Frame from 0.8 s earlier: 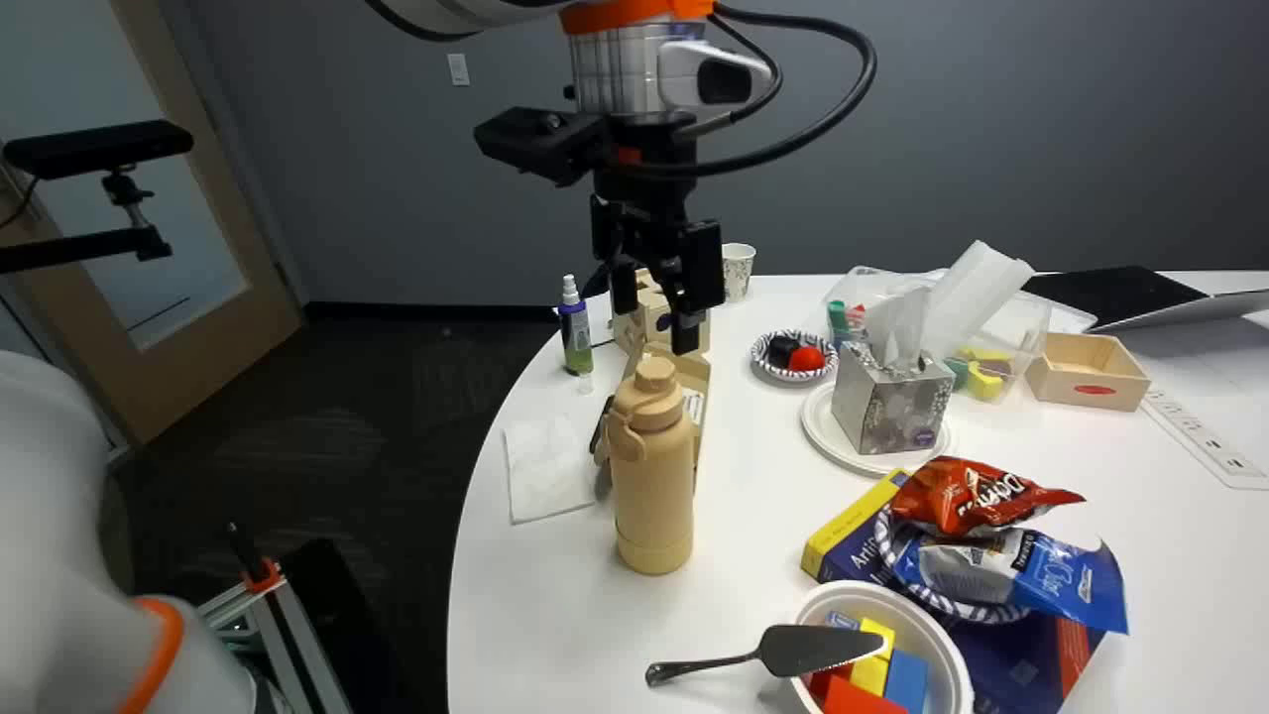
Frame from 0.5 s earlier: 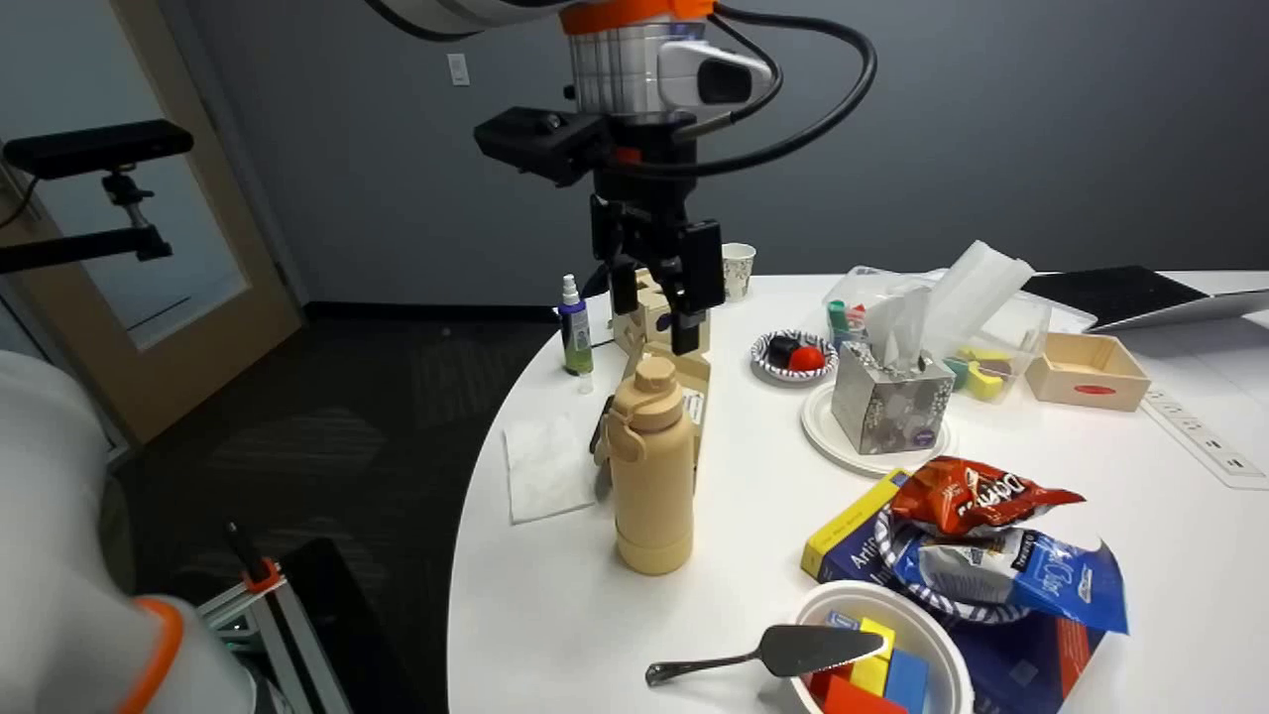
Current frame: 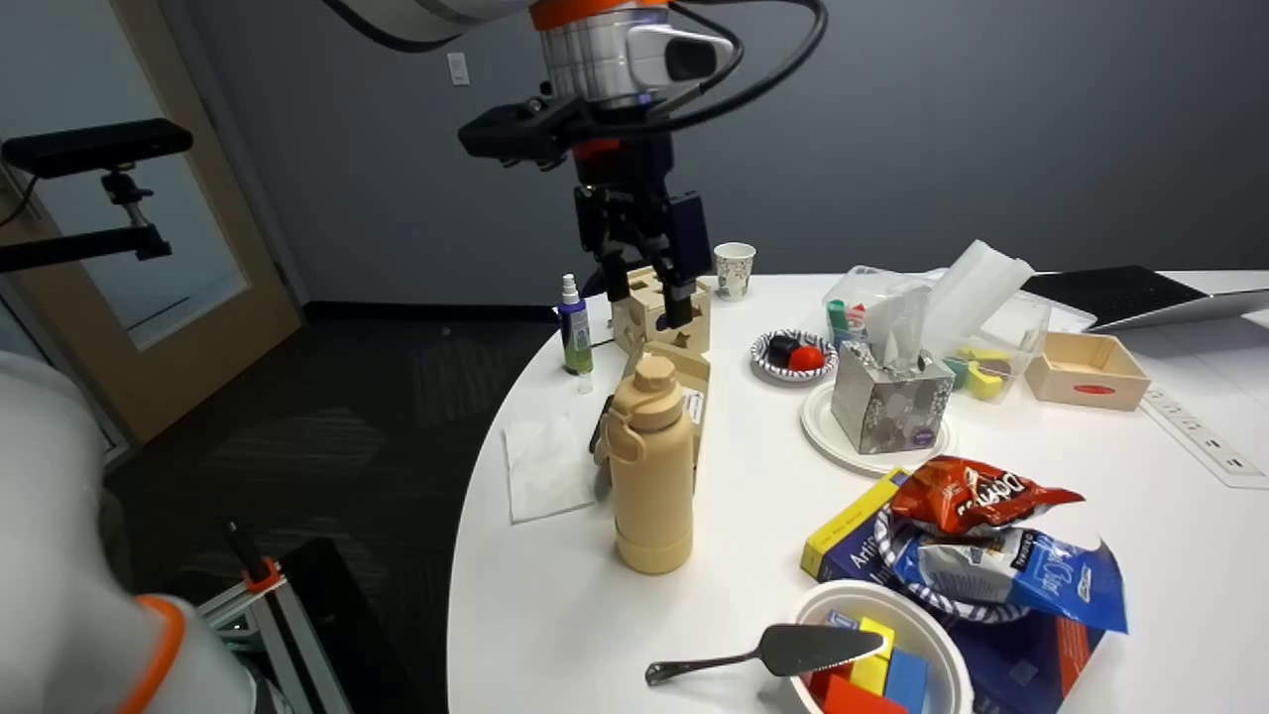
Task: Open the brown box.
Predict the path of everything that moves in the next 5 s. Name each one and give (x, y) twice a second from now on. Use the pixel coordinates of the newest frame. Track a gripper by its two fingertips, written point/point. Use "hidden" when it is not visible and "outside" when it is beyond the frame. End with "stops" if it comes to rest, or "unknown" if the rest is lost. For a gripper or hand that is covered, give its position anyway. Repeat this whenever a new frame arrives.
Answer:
gripper: (681, 326)/(623, 303) (623, 277)/(578, 287) (625, 355)/(587, 366) (616, 375)/(578, 384) (616, 383)/(578, 393) (627, 394)/(590, 404) (643, 399)/(607, 411) (656, 397)/(620, 411) (662, 392)/(626, 406) (678, 372)/(643, 389) (700, 346)/(667, 370)

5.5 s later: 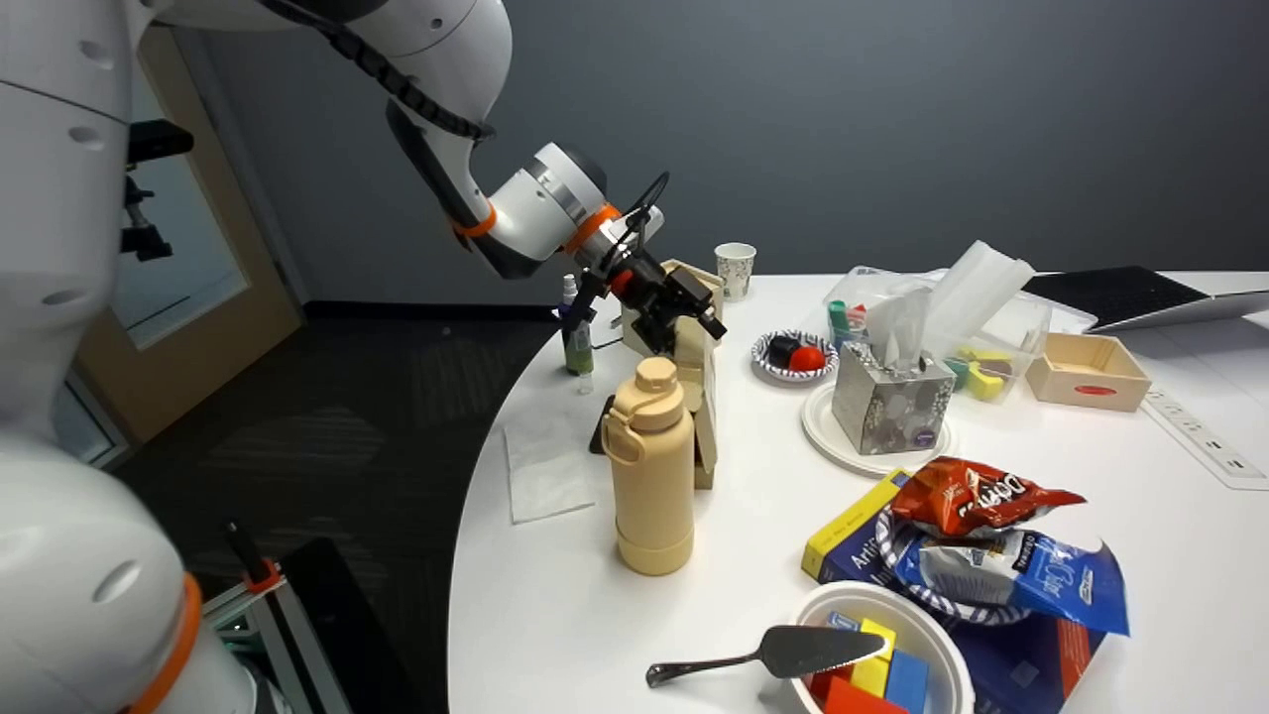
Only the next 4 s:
brown cardboard box: (662, 411) (678, 414) (694, 416) (707, 422) stops
gripper: (722, 334)/(694, 361) (750, 348)/(723, 375) (770, 362)/(745, 387) (768, 382)/(743, 405) (770, 389)/(745, 413) (773, 392)/(743, 415) (778, 401)/(739, 419) (774, 405)/(734, 418) (771, 378)/(733, 390)

